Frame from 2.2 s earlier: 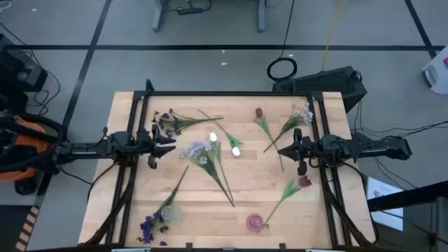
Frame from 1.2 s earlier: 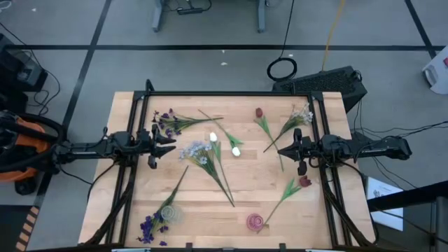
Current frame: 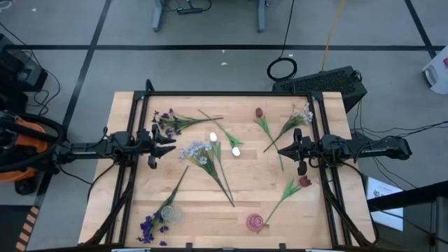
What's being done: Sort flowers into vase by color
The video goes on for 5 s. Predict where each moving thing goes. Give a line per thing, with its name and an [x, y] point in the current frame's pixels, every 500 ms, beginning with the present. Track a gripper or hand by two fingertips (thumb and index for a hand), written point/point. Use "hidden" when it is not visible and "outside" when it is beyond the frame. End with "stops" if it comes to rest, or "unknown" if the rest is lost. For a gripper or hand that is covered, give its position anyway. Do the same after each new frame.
light blue flower bunch: [203, 160] [203, 160] [203, 160] [203, 160] [203, 160] [204, 161] [205, 162] [206, 161] [206, 149] [205, 137] [202, 127]
white tulip: [218, 153] [218, 153] [218, 153] [218, 153] [218, 153] [218, 153] [218, 153] [218, 153] [222, 153] [225, 153] [228, 153]
robot's left gripper: [177, 142]/[176, 148] [177, 142]/[176, 148] [176, 141]/[176, 147] [175, 140]/[175, 146] [179, 122]/[182, 128] [189, 130]/[195, 132] [197, 156]/[203, 157] [206, 168]/[212, 169] [209, 169]/[214, 169] [201, 156]/[202, 156] [196, 138]/[196, 138]

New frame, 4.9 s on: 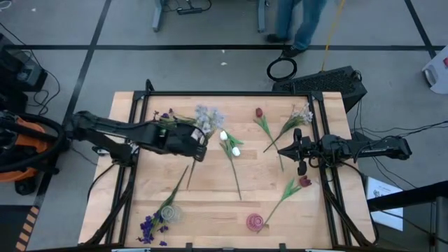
light blue flower bunch: [205, 128] [189, 125] [155, 154] [152, 168] [149, 183] [152, 188] [157, 190] [163, 193] [170, 200] stops
human hand: outside [238, 10]/[244, 12] [171, 15]/[178, 17] [120, 12]/[127, 15] [69, 9]/[76, 12] outside outside outside outside outside outside
robot's left gripper: [198, 142]/[198, 142] [185, 140]/[185, 140] [163, 172]/[163, 172] [150, 191]/[150, 191] [158, 196]/[158, 196] [162, 198]/[162, 198] [165, 197]/[164, 197] [165, 198]/[162, 203] [163, 188]/[158, 198] [166, 162]/[165, 171] [174, 151]/[174, 151]

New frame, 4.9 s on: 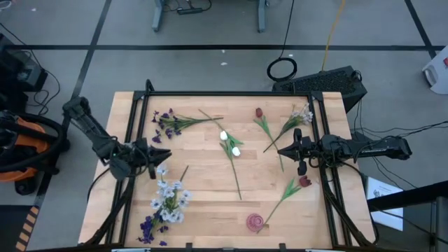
red tulip: [265, 127] [265, 127] [265, 127] [265, 127] [265, 127] [265, 127] [258, 124] [250, 120] [260, 138] [273, 165] [277, 189]
robot's left gripper: [172, 151]/[172, 153] [180, 157]/[180, 157] [180, 162]/[180, 162] [188, 157]/[188, 157] [188, 160]/[188, 160] [188, 163]/[188, 163] stops
robot's right gripper: [277, 152]/[277, 152] [277, 152]/[277, 152] [277, 143]/[277, 143] [274, 122]/[274, 122] [267, 125]/[269, 124] [259, 129]/[265, 126] [259, 130]/[259, 130] [249, 119]/[249, 119] [258, 140]/[258, 140] [273, 169]/[273, 169] [275, 191]/[275, 191]

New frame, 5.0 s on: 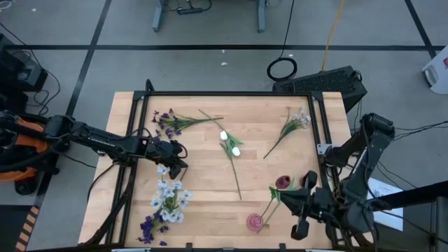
red tulip: [277, 190] [273, 198] [264, 208] [255, 210] [246, 207] stops
robot's right gripper: [275, 191]/[275, 191] [272, 198]/[272, 198] [260, 210]/[260, 210] [257, 216]/[259, 211] [260, 216]/[261, 209] [272, 211]/[273, 209] [287, 215]/[287, 215] [292, 208]/[292, 208] [284, 203]/[285, 203] [284, 197]/[289, 197] [280, 199]/[285, 199]

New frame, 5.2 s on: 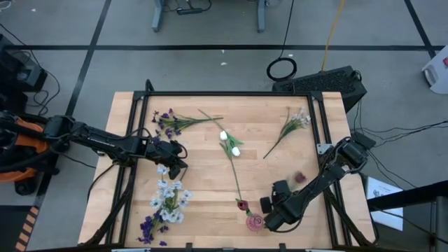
red tulip: [244, 207] [244, 207] [244, 207] [244, 207] [244, 207] [245, 211] [245, 218] stops
red tulip: [290, 189] [275, 185] [272, 180] [268, 176] [262, 176] [252, 184] [249, 196] [249, 205] [242, 209] stops
robot's left gripper: [187, 166]/[187, 166] [187, 166]/[187, 166] [187, 166]/[187, 167] [187, 166]/[187, 167] [187, 166]/[187, 167] [187, 166]/[187, 167] [187, 166]/[187, 167] [187, 166]/[187, 167] [187, 166]/[187, 167] [188, 162]/[188, 162] [188, 149]/[188, 149]
robot's right gripper: [279, 200]/[283, 199] [279, 201]/[279, 201] [278, 205]/[278, 205] [271, 193]/[271, 193] [262, 192]/[262, 192] [252, 201]/[252, 201] [248, 210]/[248, 210] [253, 215]/[253, 213] [260, 217]/[262, 209] [285, 201]/[286, 198] [300, 183]/[300, 183]

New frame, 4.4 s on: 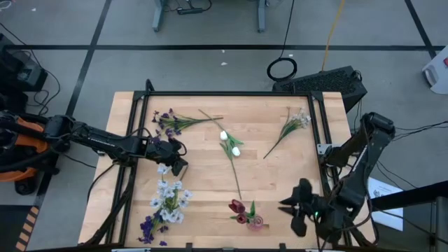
robot's left gripper: [188, 163]/[188, 163] [188, 154]/[189, 154] [185, 136]/[191, 135] [180, 120]/[186, 116] [190, 115]/[197, 109] [195, 125]/[198, 115] [190, 124]/[194, 113] [186, 130]/[190, 119] [185, 129]/[189, 119] [186, 131]/[190, 121] [187, 132]/[190, 128]
robot's right gripper: [279, 207]/[280, 203] [300, 185]/[300, 185] [300, 172]/[300, 172] [297, 158]/[297, 158] [296, 156]/[296, 156] [297, 154]/[297, 154] [297, 153]/[297, 153] [296, 150]/[296, 150] stops

